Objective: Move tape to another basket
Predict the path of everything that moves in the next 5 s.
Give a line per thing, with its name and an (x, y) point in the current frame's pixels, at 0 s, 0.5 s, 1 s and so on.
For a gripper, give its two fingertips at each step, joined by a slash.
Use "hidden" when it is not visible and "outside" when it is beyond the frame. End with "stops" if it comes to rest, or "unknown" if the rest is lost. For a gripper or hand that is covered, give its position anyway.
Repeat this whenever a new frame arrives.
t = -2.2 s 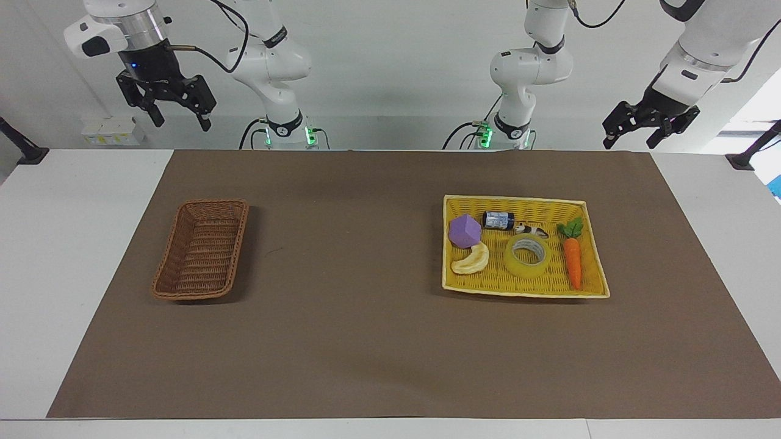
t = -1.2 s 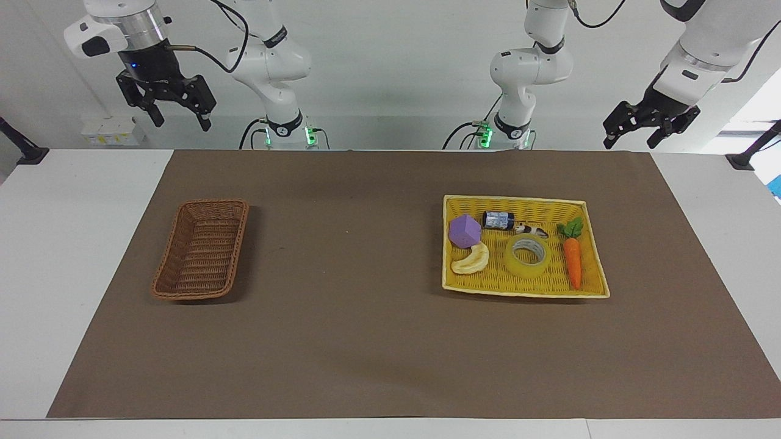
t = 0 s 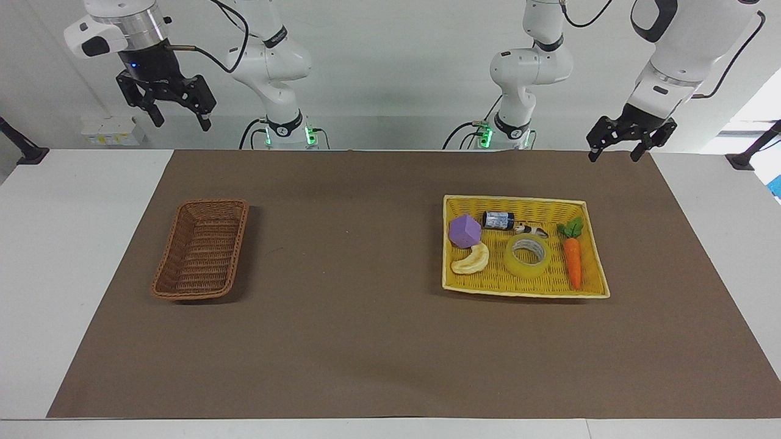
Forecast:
yellow tape roll: (527, 255) (527, 255) (527, 255) (526, 255) (524, 255) (527, 242) (534, 228) (517, 196) (461, 173) (399, 161) (341, 160)
robot's left gripper: (594, 159)/(633, 158) (575, 174)/(613, 173) (565, 204)/(602, 202) (536, 241)/(564, 241) (532, 251)/(545, 251) (533, 249)/(541, 249) (551, 228)/(559, 228) (543, 193)/(552, 193) (475, 174)/(484, 175) (409, 154)/(417, 154) (351, 163)/(358, 164)
robot's right gripper: (162, 123)/(206, 127) (162, 123)/(206, 127) (162, 123)/(206, 127) (162, 123)/(206, 127) (162, 123)/(206, 127) (162, 123)/(206, 127) (162, 123)/(206, 127) (162, 123)/(206, 127) (162, 123)/(206, 127) (191, 129)/(233, 126) (253, 134)/(290, 120)

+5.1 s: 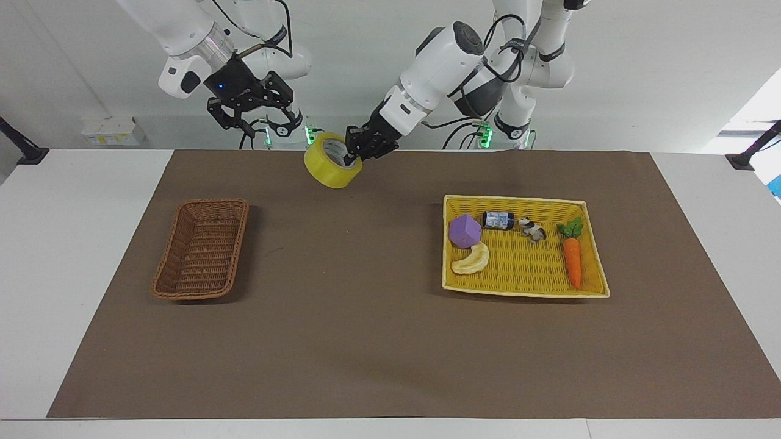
yellow tape roll: (333, 160) (301, 148) (290, 141) (279, 142) (245, 151) (182, 189) (199, 220) (206, 235) (211, 237) stops
robot's left gripper: (345, 163)/(352, 164) (311, 148)/(317, 151) (303, 142)/(310, 145) (315, 132)/(338, 143) (378, 167)/(405, 174) (469, 206)/(500, 206) (514, 209)/(549, 209) (521, 205)/(557, 206) (564, 196)/(603, 198) (595, 154)/(636, 159) (603, 151)/(647, 153)
robot's right gripper: (256, 134)/(293, 119) (267, 150)/(301, 130) (277, 148)/(295, 138) (280, 146)/(280, 146) (233, 151)/(233, 151) (179, 193)/(179, 193) (196, 232)/(196, 232) (204, 239)/(210, 237) (187, 246)/(214, 235) (151, 244)/(192, 235) (152, 179)/(191, 179)

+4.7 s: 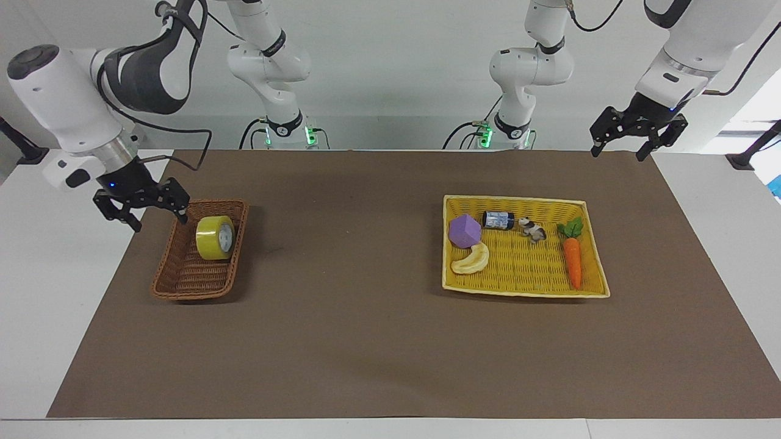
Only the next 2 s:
robot's left gripper: (598, 154)/(640, 157) (608, 149)/(652, 151) stops
robot's right gripper: (141, 228)/(184, 221) (171, 166)/(207, 170) (204, 165)/(243, 170) (160, 127)/(202, 131) (147, 126)/(192, 129)

